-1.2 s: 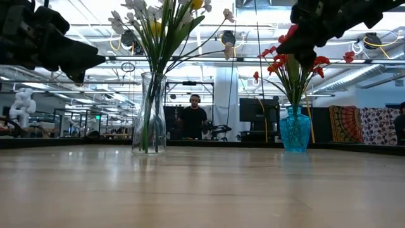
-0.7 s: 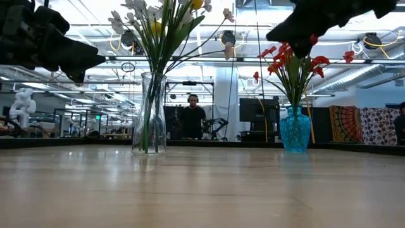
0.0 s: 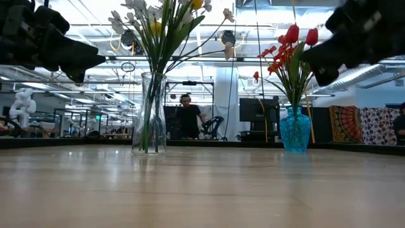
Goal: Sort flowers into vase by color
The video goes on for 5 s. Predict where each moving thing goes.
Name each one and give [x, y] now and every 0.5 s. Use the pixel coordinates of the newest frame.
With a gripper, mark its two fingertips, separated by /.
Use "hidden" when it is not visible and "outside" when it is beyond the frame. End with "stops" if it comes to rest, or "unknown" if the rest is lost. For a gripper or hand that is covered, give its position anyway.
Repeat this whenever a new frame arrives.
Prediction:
robot's right gripper: [297, 55]/[297, 55] [316, 56]/[316, 56] [320, 62]/[320, 62] [319, 67]/[319, 67] stops

